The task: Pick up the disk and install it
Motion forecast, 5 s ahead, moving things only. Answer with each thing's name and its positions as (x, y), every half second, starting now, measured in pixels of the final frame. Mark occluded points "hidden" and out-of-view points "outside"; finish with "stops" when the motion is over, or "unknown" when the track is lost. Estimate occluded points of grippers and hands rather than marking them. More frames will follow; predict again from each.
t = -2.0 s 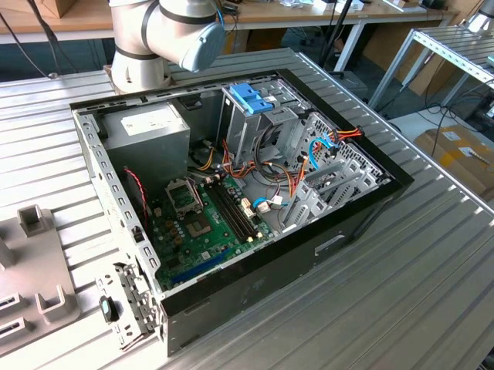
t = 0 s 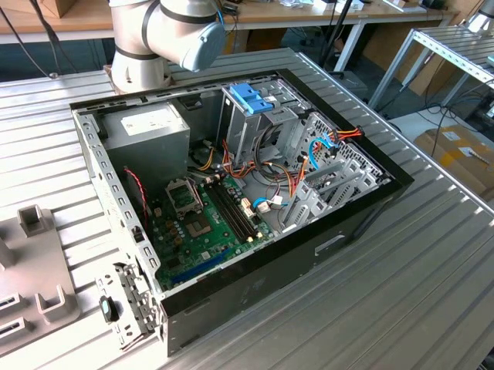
hard disk in blue caddy: hidden hidden hidden hidden (2, 137) (3, 133) (4, 126) (6, 119) (7, 113) (8, 110) (8, 109)

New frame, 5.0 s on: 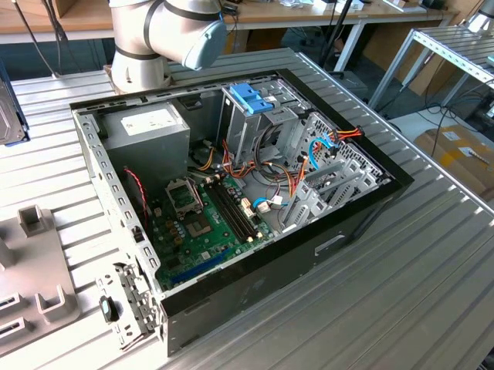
hard disk in blue caddy: (8, 109) (8, 109) (8, 109) (9, 105) (10, 99) (12, 92) (13, 89) (14, 86) (16, 82) (19, 80) (20, 78)

